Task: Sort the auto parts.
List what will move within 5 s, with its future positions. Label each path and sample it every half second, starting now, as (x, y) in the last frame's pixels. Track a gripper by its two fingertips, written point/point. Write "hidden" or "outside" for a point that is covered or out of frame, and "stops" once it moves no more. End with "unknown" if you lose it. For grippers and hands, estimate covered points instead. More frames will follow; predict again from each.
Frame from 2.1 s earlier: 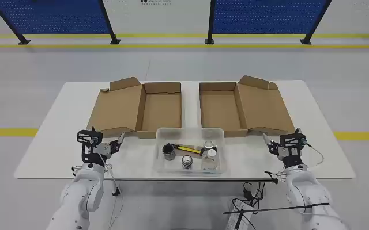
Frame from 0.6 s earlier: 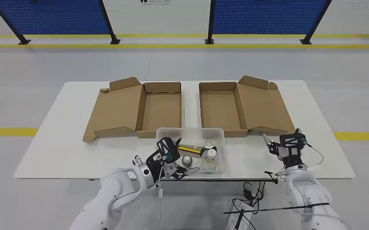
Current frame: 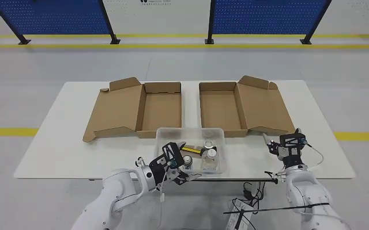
clear water bottle: (210, 160) (210, 160) (210, 160) (210, 160) (210, 160) (210, 160) (211, 158) (211, 154) (208, 150) (207, 157) (207, 166)
robot's left gripper: (185, 144)/(201, 183) (202, 137)/(220, 175) (207, 137)/(225, 170) (211, 146)/(227, 180) (210, 145)/(225, 177) (206, 144)/(223, 174) (206, 147)/(220, 172) (210, 147)/(220, 163) (207, 139)/(218, 155) (206, 148)/(217, 169) (204, 156)/(214, 178)

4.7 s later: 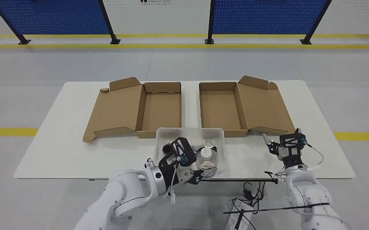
clear water bottle: (207, 162) (206, 169) (201, 155) (175, 113) (167, 108) (159, 104) (157, 102) (154, 102) (152, 109) (151, 110) (148, 113)
robot's left gripper: (206, 152)/(217, 173) (205, 159)/(216, 180) (200, 146)/(211, 166) (172, 106)/(186, 121) (162, 102)/(175, 114) (156, 99)/(169, 109) (156, 99)/(169, 109) (150, 96)/(163, 105) (148, 103)/(160, 111) (146, 104)/(158, 111) (139, 103)/(163, 116)

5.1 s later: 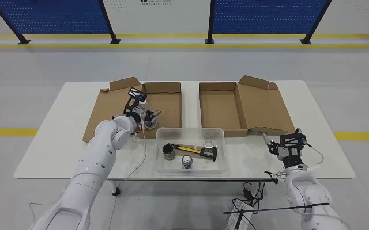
robot's left gripper: (139, 102)/(163, 115) (134, 91)/(161, 107) (150, 98)/(174, 122) (168, 117)/(187, 143) (169, 118)/(187, 144) (178, 131)/(198, 157) (182, 147)/(202, 172) (180, 149)/(198, 172) (183, 151)/(197, 168) (184, 146)/(198, 162) (184, 149)/(195, 162)

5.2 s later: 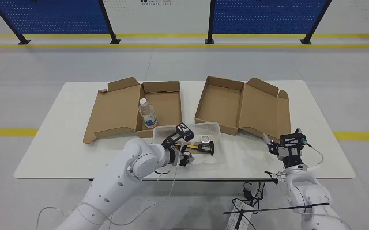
dark blue spray can: (186, 158) (187, 159) (187, 160) (187, 163) (190, 161) (193, 157) (198, 159) (206, 176) (207, 180) (206, 180) (193, 145)
robot's left gripper: (184, 150)/(195, 163) (184, 151)/(195, 165) (185, 154)/(196, 168) (186, 156)/(197, 171) (188, 159)/(195, 168) (191, 152)/(198, 161) (199, 155)/(205, 167) (208, 171)/(211, 185) (207, 173)/(210, 188) (207, 174)/(209, 188) (193, 140)/(199, 152)

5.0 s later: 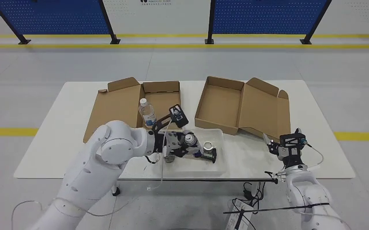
dark blue spray can: (193, 145) (174, 119) (173, 118) (166, 104) (167, 111) (165, 116) (163, 117) stops
robot's left gripper: (193, 140)/(199, 152) (172, 116)/(181, 123) (170, 116)/(180, 123) (162, 96)/(173, 101) (165, 109)/(174, 113) (162, 114)/(171, 118) (161, 114)/(169, 118) (161, 115)/(169, 118) (152, 113)/(174, 122) (154, 107)/(178, 118) (156, 95)/(182, 108)

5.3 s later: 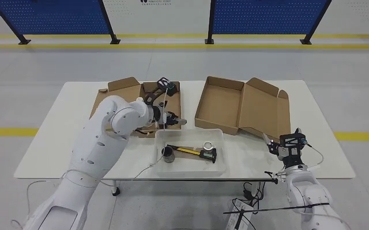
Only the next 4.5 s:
robot's left gripper: (164, 106)/(187, 126) (176, 134)/(189, 160) (174, 134)/(188, 160) (166, 131)/(180, 159) (170, 139)/(176, 155) (165, 140)/(172, 156) (163, 140)/(169, 155) (163, 142)/(168, 157) (168, 146)/(173, 160) (172, 149)/(176, 161)

